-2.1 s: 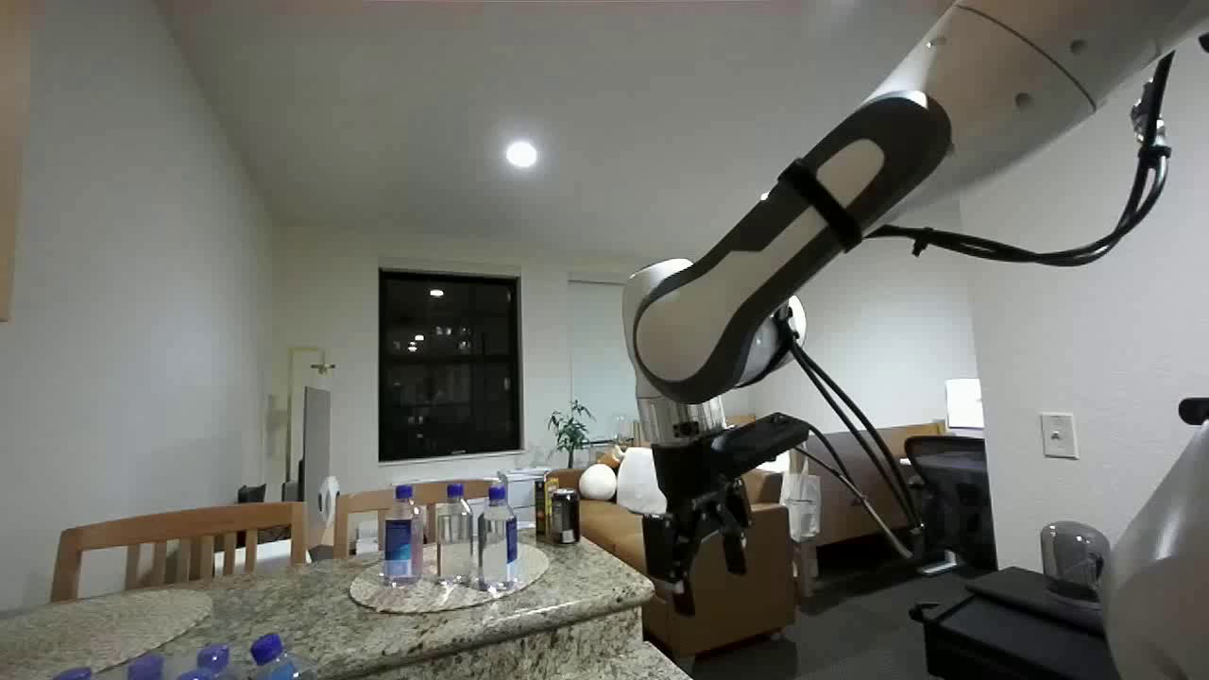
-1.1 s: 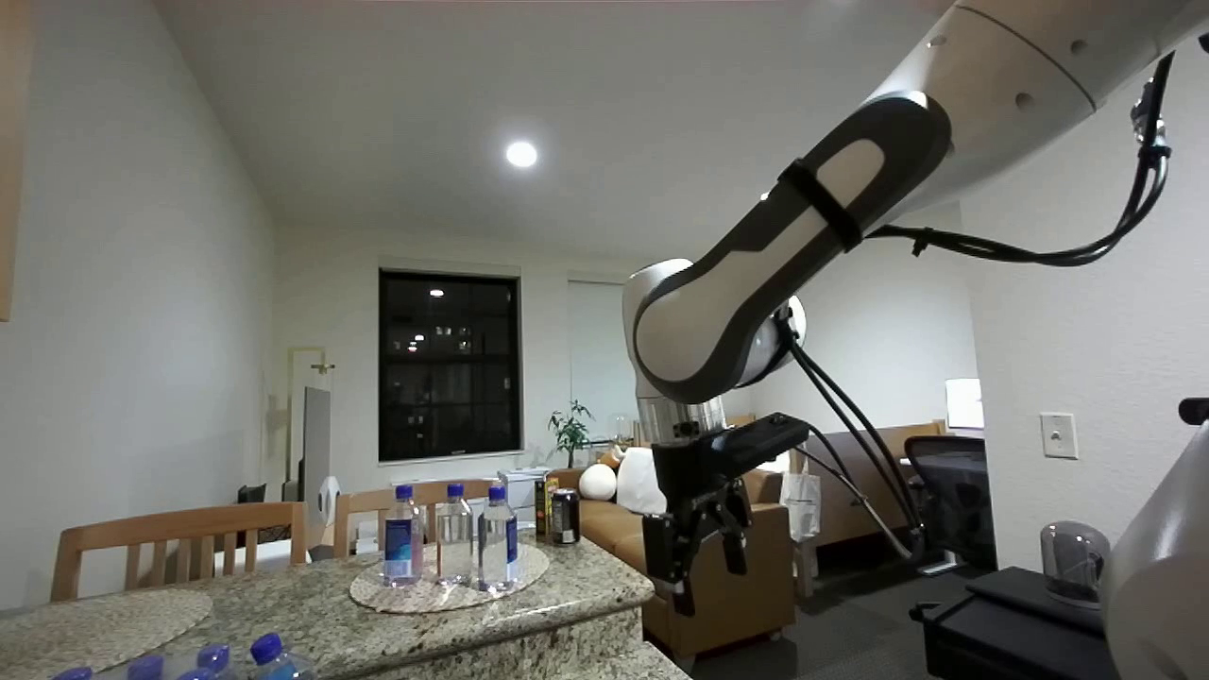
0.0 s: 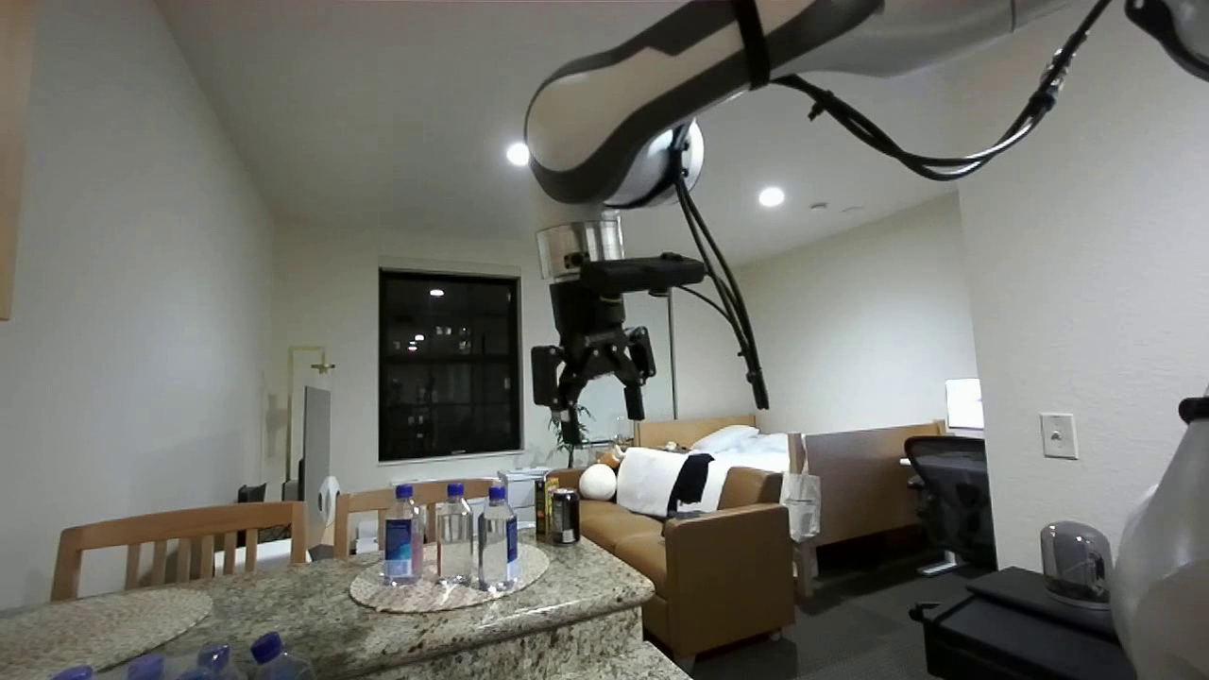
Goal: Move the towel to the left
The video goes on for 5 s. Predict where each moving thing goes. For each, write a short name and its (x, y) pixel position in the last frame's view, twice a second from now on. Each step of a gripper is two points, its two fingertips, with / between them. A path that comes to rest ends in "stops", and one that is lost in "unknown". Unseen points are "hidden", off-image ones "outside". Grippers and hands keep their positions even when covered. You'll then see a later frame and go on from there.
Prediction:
gripper: (637, 422)/(578, 445) (627, 429)/(567, 452) (648, 467)/(591, 491) (671, 507)/(616, 527) (681, 517)/(624, 539) (689, 537)/(634, 560) (707, 589)/(653, 609) (711, 623)/(657, 639) (717, 640)/(662, 656) outside outside

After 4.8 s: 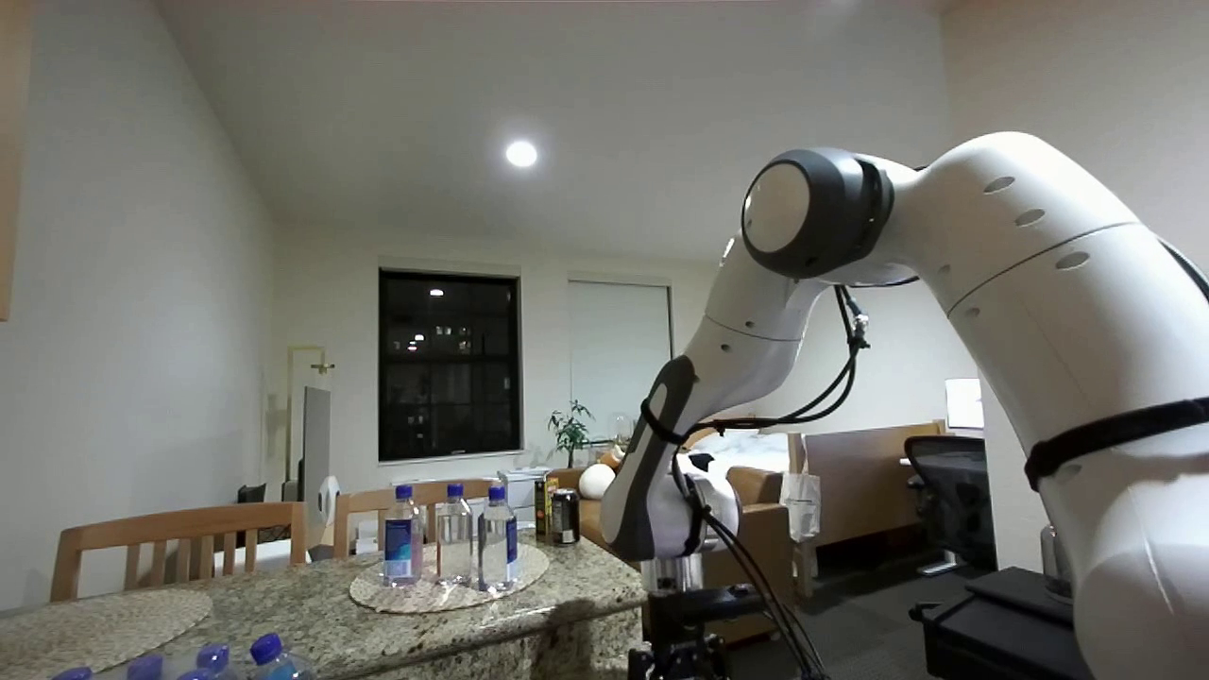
dark grey towel: hidden hidden hidden hidden hidden (645, 671) (605, 672) (559, 674) hidden hidden hidden

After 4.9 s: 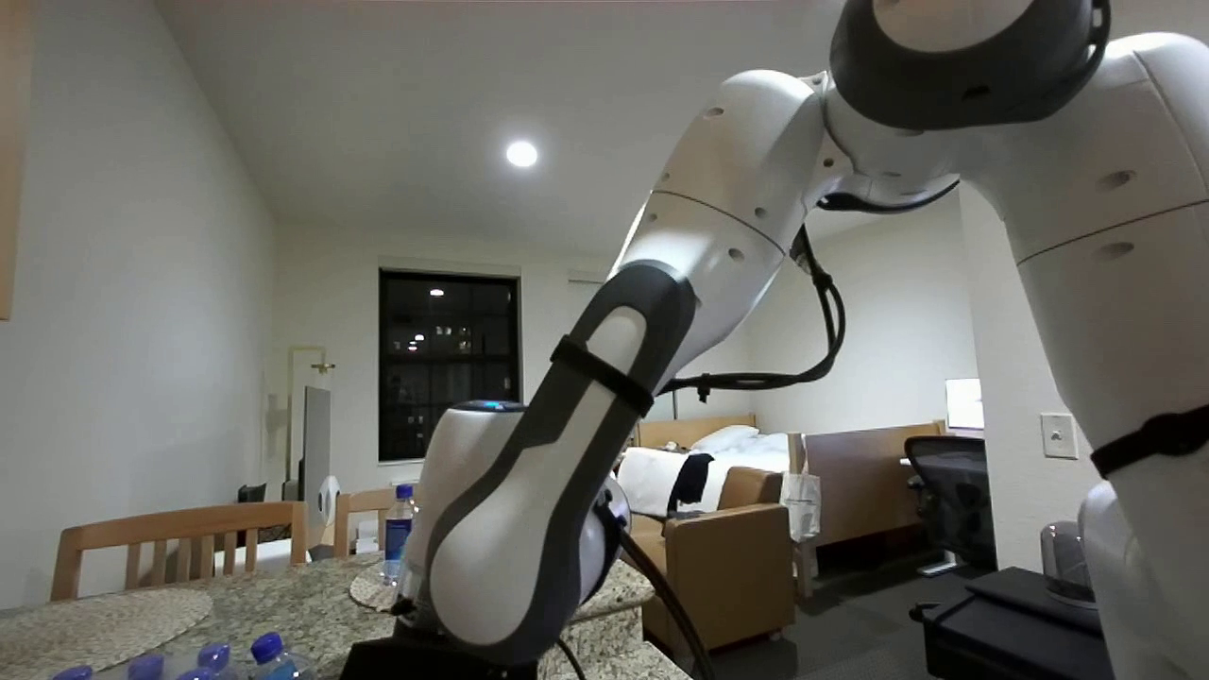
gripper: outside outside outside outside outside outside outside outside outside outside (387, 678)/outside

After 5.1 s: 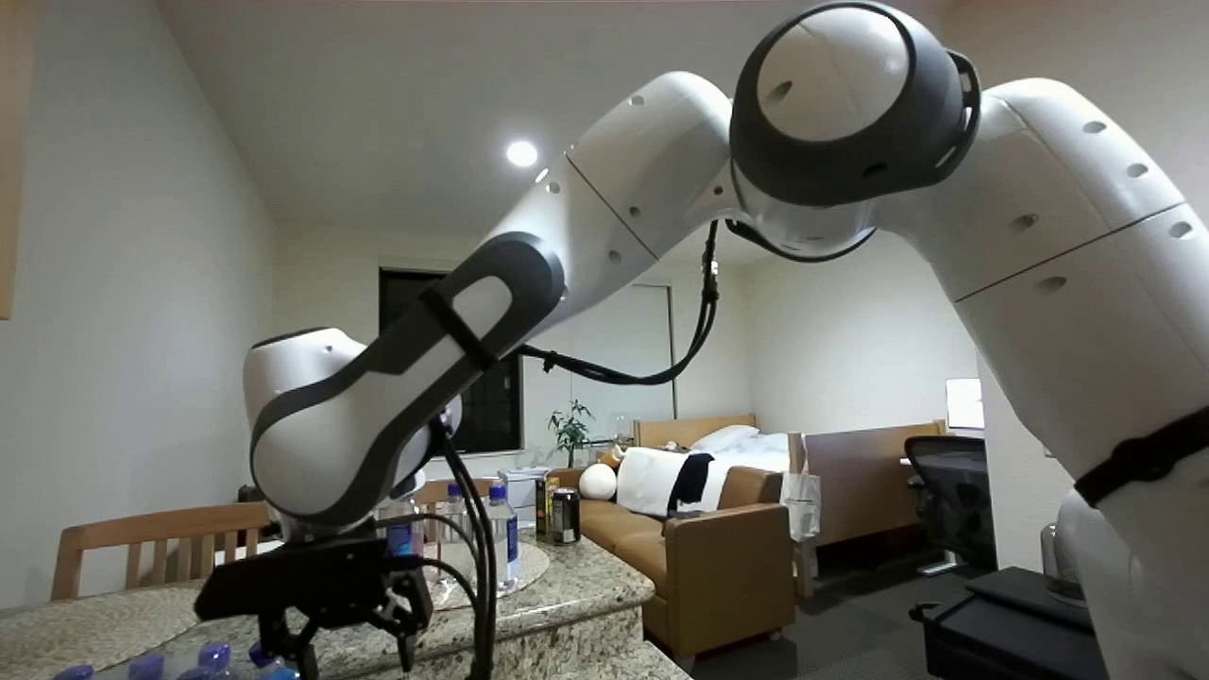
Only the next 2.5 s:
gripper: (404, 665)/outside (469, 612)/(382, 642) (529, 570)/(448, 599) (573, 540)/(497, 565) (587, 530)/(511, 550) (588, 529)/(512, 545)

